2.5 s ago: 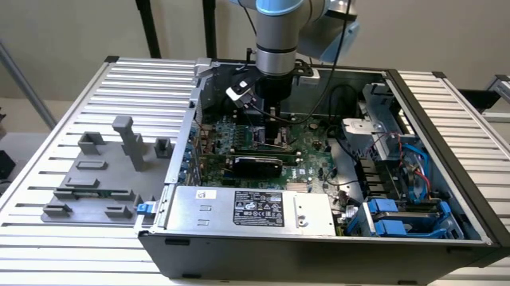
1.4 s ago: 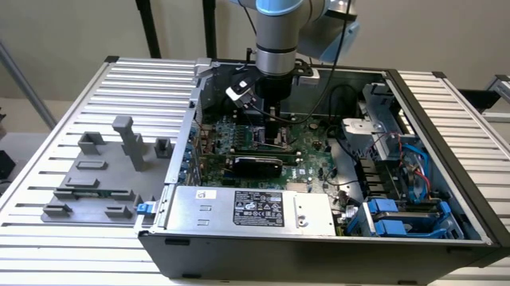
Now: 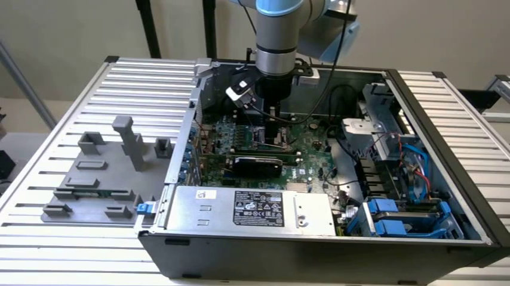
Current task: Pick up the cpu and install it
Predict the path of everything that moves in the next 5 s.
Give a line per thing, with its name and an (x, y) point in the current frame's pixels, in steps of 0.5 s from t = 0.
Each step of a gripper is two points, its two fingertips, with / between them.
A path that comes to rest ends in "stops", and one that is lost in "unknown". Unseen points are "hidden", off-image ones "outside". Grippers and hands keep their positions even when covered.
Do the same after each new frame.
gripper: (269, 145)/(268, 131) (269, 145)/(268, 131) (269, 143)/(268, 129) (269, 141)/(269, 128) (269, 138)/(269, 130) (269, 134)/(269, 133) stops

